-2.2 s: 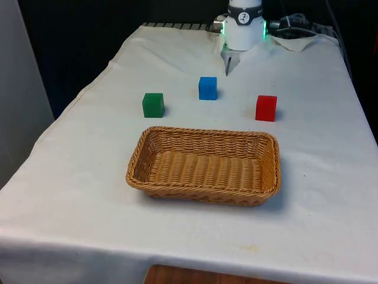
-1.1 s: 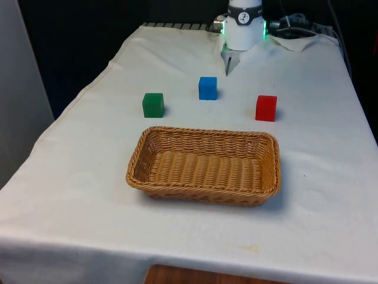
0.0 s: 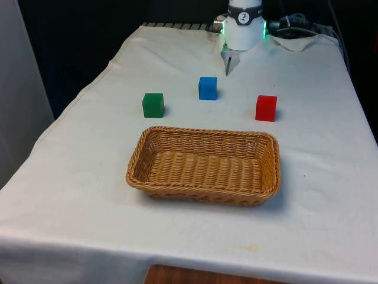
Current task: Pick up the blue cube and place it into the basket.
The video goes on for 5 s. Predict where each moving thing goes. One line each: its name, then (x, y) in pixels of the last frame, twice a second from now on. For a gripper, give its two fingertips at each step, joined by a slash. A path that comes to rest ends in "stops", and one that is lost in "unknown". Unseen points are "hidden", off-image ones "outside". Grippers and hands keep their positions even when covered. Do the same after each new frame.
black two-finger gripper: outside outside outside outside (199, 16)/(236, 19) (201, 29)/(237, 32) (197, 41)/(231, 44) (196, 52)/(229, 54) (196, 63)/(230, 65) (197, 76)/(230, 79) (198, 86)/(230, 88)

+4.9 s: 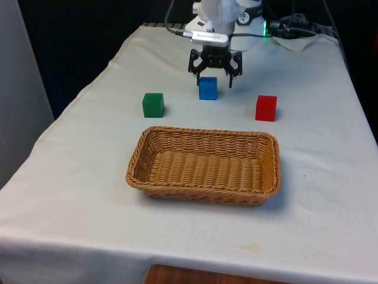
blue cube: (208, 88) (208, 88) (208, 88) (209, 88) (209, 88) (210, 88) (211, 83) (212, 75) (213, 66) (212, 47) (211, 31)
black two-finger gripper: (198, 85)/(230, 88) (198, 87)/(230, 89) (198, 89)/(230, 91) (198, 91)/(230, 93) (198, 91)/(230, 93) (199, 91)/(228, 94) (201, 87)/(227, 90) (202, 80)/(225, 82) (203, 72)/(224, 75) (202, 53)/(223, 55) (200, 38)/(222, 40)

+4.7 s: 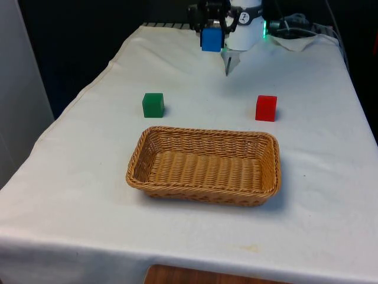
blue cube: (212, 40) (211, 25) (210, 29) (210, 32) (210, 37) (211, 48) (211, 59) (211, 75) (211, 92) (213, 108) (215, 124)
black two-finger gripper: (201, 46)/(223, 48) (200, 33)/(222, 34) (199, 36)/(222, 38) (198, 40)/(222, 41) (197, 45)/(222, 47) (197, 56)/(223, 59) (196, 68)/(224, 71) (195, 83)/(225, 86) (195, 100)/(225, 103) (196, 115)/(226, 118) (198, 131)/(228, 134)

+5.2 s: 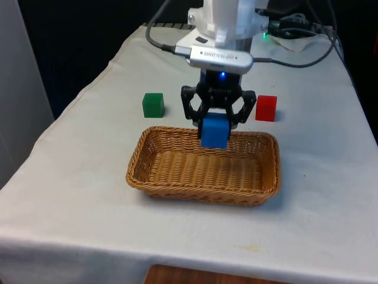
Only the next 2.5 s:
blue cube: (216, 131) (217, 146) (218, 152) (219, 158) (220, 162) (220, 162)
black two-finger gripper: (200, 138)/(229, 140) (202, 152)/(230, 154) (199, 150)/(234, 152) (196, 148)/(238, 150) (193, 137)/(240, 139) (193, 121)/(240, 123)

